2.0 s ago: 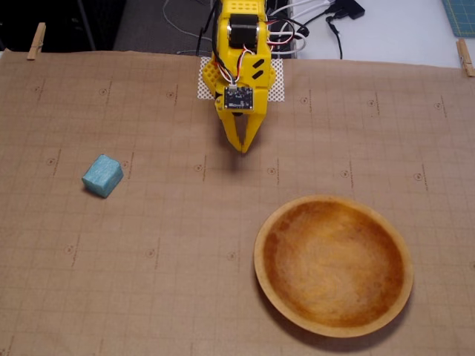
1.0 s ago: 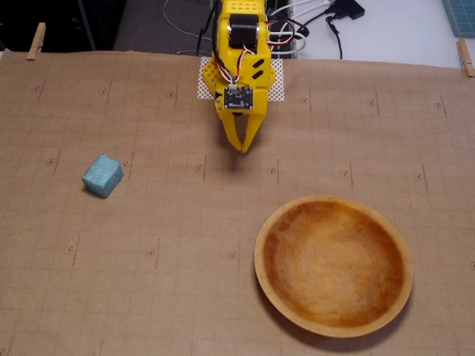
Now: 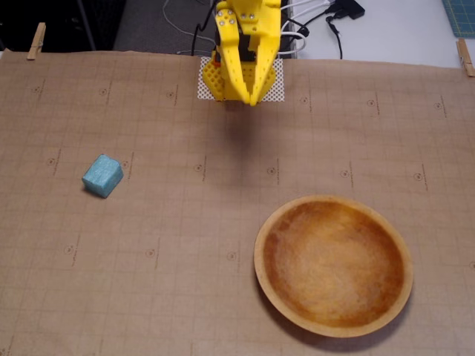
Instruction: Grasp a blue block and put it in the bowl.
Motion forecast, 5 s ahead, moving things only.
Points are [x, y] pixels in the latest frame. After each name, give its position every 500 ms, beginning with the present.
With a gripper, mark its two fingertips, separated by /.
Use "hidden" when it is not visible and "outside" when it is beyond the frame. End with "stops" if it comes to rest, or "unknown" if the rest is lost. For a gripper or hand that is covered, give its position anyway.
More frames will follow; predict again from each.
gripper: [250, 107]/[250, 107] [158, 138]/[158, 138] [135, 144]/[104, 126] [120, 132]/[73, 98] [126, 159]/[80, 127] [128, 184]/[84, 154] [125, 183]/[86, 152] [120, 178]/[83, 146] [121, 186]/[82, 156] [119, 190]/[86, 164] [119, 191]/[104, 179]

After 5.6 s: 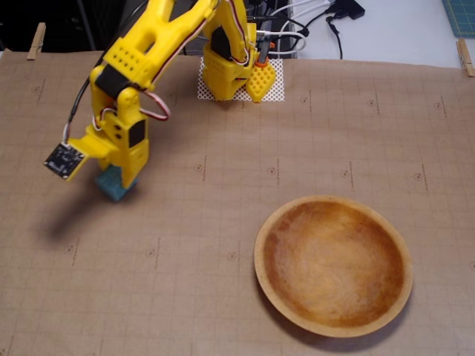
blue block: [117, 180] [154, 163] [192, 146] [235, 136] [298, 154] [330, 185] [341, 223] [342, 242] [341, 256] [339, 265] [333, 269]
gripper: [121, 189]/[110, 181] [139, 175]/[123, 168] [182, 133]/[162, 128] [254, 147]/[232, 146] [318, 148]/[297, 152] [341, 199]/[321, 204] [350, 230]/[331, 235] [356, 250]/[338, 255] [344, 261]/[327, 266] [348, 268]/[330, 272] [348, 268]/[317, 276]

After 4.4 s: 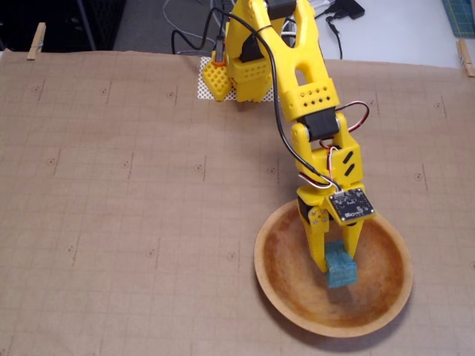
blue block: [340, 264] [335, 268] [329, 274] stops
gripper: [347, 268]/[330, 272] [348, 268]/[321, 275] [347, 266]/[297, 279] [354, 253]/[296, 269] [354, 204]/[294, 223] [308, 151]/[245, 162] [281, 109]/[219, 116] [257, 112]/[225, 112] [254, 120]/[251, 120] [252, 132]/[251, 132] [244, 133]/[244, 133]

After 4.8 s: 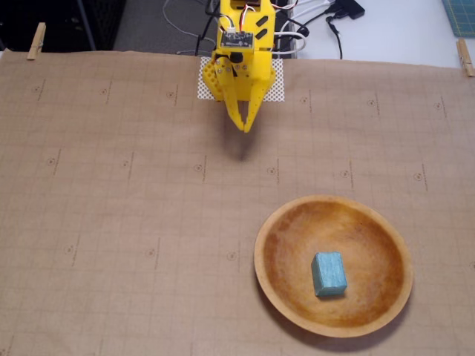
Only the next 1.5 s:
gripper: [244, 133]/[244, 133] [242, 147]/[242, 147] [241, 155]/[241, 155] [241, 153]/[241, 153]

